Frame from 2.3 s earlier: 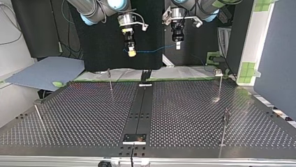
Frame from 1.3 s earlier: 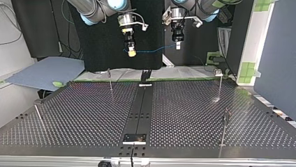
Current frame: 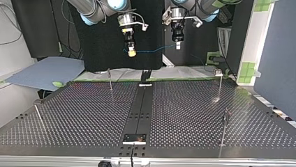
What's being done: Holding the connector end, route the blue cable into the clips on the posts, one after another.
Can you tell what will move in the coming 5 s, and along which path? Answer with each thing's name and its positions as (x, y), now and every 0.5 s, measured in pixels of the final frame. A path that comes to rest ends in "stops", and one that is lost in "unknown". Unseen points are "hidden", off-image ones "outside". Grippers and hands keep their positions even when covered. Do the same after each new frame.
blue cable: (161, 48) (161, 48) (161, 48) (161, 47) (163, 46) (164, 45) (166, 46) (169, 49) (172, 53) (175, 57) (180, 63)
robot's left gripper: (178, 48) (178, 48) (178, 48) (179, 48) (179, 47) (179, 47) (179, 47) (182, 47) (188, 49) (191, 59) (197, 67)
robot's right gripper: (132, 53) (132, 53) (132, 53) (132, 53) (134, 47) (134, 47) (134, 47) (134, 52) (137, 58) (138, 64) (143, 69)

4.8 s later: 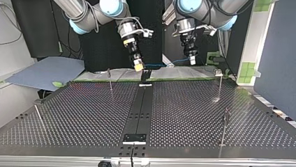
blue cable: (178, 60) (184, 68) (191, 74) (198, 79) (205, 87) (212, 95) (216, 97) (214, 99) (215, 100) (216, 101) (216, 102)
robot's left gripper: (193, 63) (203, 74) (214, 77) (218, 85) (227, 92) (235, 101) (245, 107) (239, 112) (243, 114) (243, 117) (241, 122)
robot's right gripper: (140, 67) (147, 71) (154, 76) (160, 82) (164, 90) (166, 99) (168, 98) (168, 97) (169, 97) (172, 99) (168, 101)

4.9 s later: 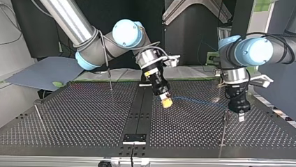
blue cable: (216, 101) (218, 108) (217, 109) (216, 110) (215, 111) (214, 112) (214, 112) (212, 110) (211, 109) (209, 107) (209, 107)
robot's left gripper: (242, 120) (247, 127) (245, 129) (244, 130) (247, 134) (243, 132) (247, 135) (244, 128) (242, 111) (235, 102) (230, 99)
robot's right gripper: (168, 101) (166, 102) (159, 108) (156, 112) (153, 118) (151, 120) (151, 119) (150, 118) (149, 119) (147, 119) (146, 119)

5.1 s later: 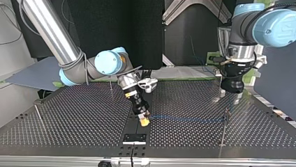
robot's left gripper: (230, 99) (229, 101) (228, 101) (226, 98) (230, 91) (234, 91) (230, 90) (233, 95) (237, 100) (236, 99) (231, 99)

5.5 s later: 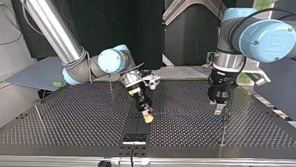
robot's left gripper: (216, 107) (211, 113) (209, 116) (210, 123) (209, 124) (210, 124) (209, 124) (211, 124) stops
robot's right gripper: (150, 116) (157, 115) stops

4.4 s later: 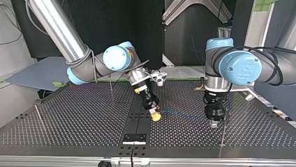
blue cable: (211, 106) (211, 106) (211, 105) (211, 104) (210, 103) (210, 101) (210, 98) (208, 96) (206, 95) (204, 93) (203, 92)
robot's left gripper: (214, 125) (212, 125) (213, 123) (213, 122) (209, 120) (198, 110) (179, 94) (170, 91) (167, 85) (163, 82) (157, 78)
robot's right gripper: (157, 114) (157, 114) (157, 113) (157, 113) (156, 110) (147, 107) (143, 98) (139, 92) (132, 82) (128, 75) (126, 66)

